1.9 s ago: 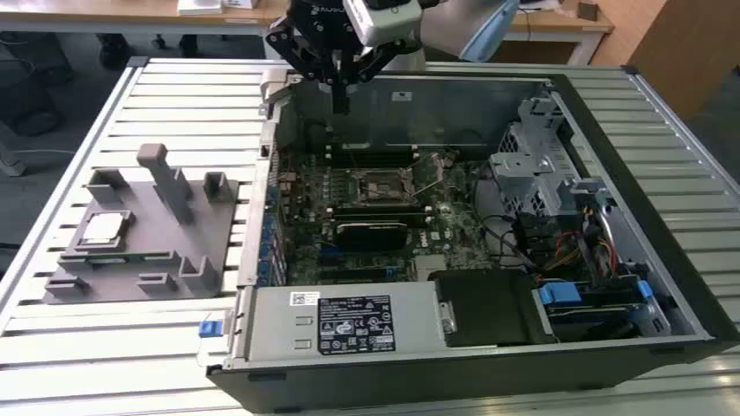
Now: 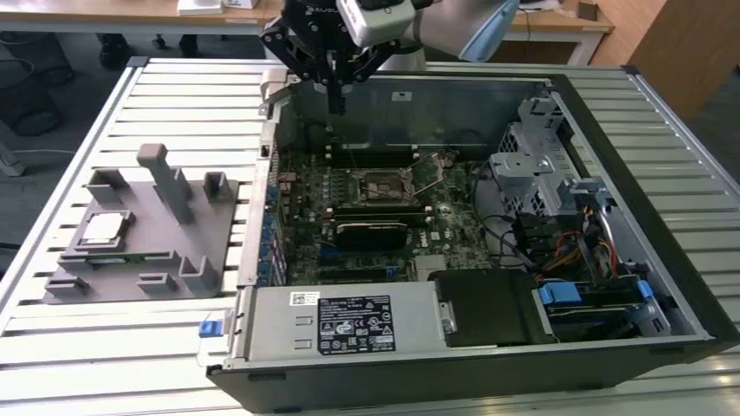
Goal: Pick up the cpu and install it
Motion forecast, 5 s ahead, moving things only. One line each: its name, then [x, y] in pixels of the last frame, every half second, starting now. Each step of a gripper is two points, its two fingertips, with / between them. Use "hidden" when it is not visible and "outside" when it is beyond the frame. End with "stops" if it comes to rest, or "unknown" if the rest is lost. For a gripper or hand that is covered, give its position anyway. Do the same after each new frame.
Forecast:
gripper: [337, 118]/[336, 118] [336, 118]/[335, 118] [335, 118]/[334, 118] [334, 118]/[333, 118] [333, 118]/[332, 118] [331, 118]/[331, 118] [329, 118]/[329, 118] [327, 118]/[327, 118] [325, 118]/[325, 118] stops

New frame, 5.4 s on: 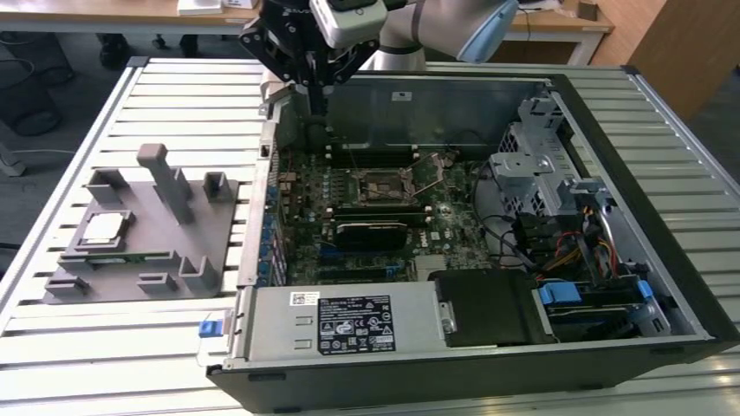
gripper: [320, 118]/[319, 118] [318, 119]/[317, 119] [316, 119]/[315, 119] [314, 119]/[313, 119] [312, 119]/[311, 119] [310, 119]/[309, 119] [308, 119]/[308, 119] [306, 119]/[306, 119] [303, 119]/[302, 119] [297, 119]/[296, 119] [288, 119]/[288, 119]

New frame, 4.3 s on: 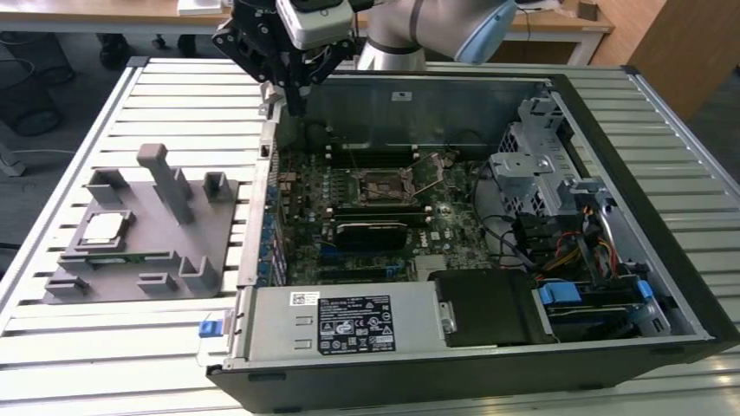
gripper: [299, 119]/[299, 119] [292, 119]/[291, 119] [282, 119]/[281, 119] [273, 119]/[273, 119] [267, 119]/[266, 119] [260, 119]/[259, 119] [252, 119]/[252, 119] [246, 119]/[245, 119] [240, 119]/[239, 119] [233, 119]/[233, 119] [227, 119]/[226, 119]

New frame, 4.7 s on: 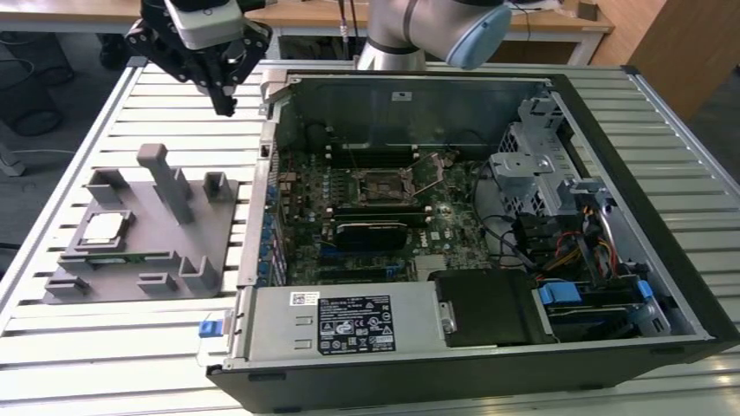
gripper: [231, 119]/[230, 119] [224, 119]/[224, 119] [218, 119]/[217, 119] [210, 119]/[210, 119] [203, 120]/[203, 120] [196, 120]/[196, 120] [189, 120]/[189, 120] [182, 120]/[181, 120] [174, 120]/[173, 120] [166, 121]/[166, 121] [159, 121]/[159, 121]

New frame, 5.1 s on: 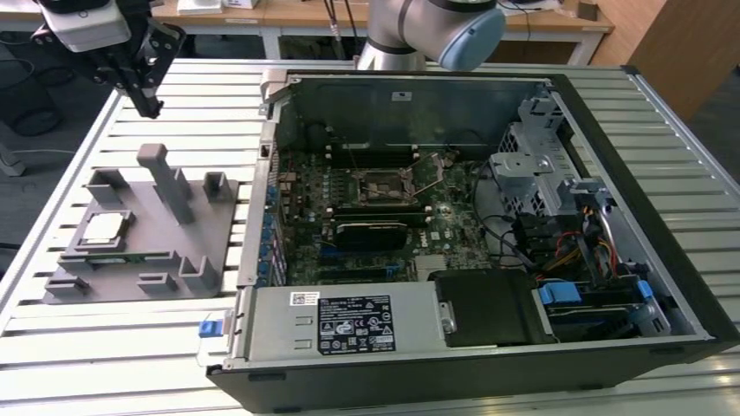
gripper: [158, 121]/[157, 121] [151, 121]/[150, 121] [144, 121]/[144, 121] [141, 122]/[140, 122] [137, 122]/[137, 122] [133, 123]/[133, 123] [129, 123]/[128, 123] [124, 123]/[123, 123] [117, 124]/[116, 124] [107, 126]/[107, 126] [101, 129]/[101, 129]

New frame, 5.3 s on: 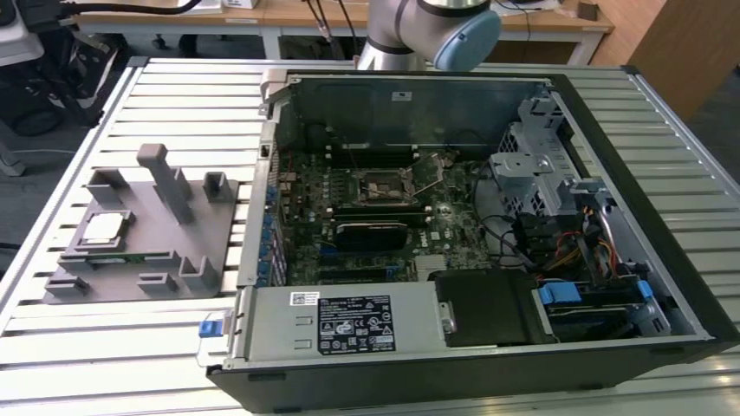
gripper: [98, 131]/[98, 131] [92, 132]/[92, 132] [87, 134]/[87, 134] [83, 135]/[83, 135] [80, 136]/[79, 136] [74, 137]/[74, 137] [70, 138]/[69, 138] [65, 139]/[65, 139] [61, 140]/[61, 140] [57, 141]/[56, 141] [52, 142]/[52, 142]

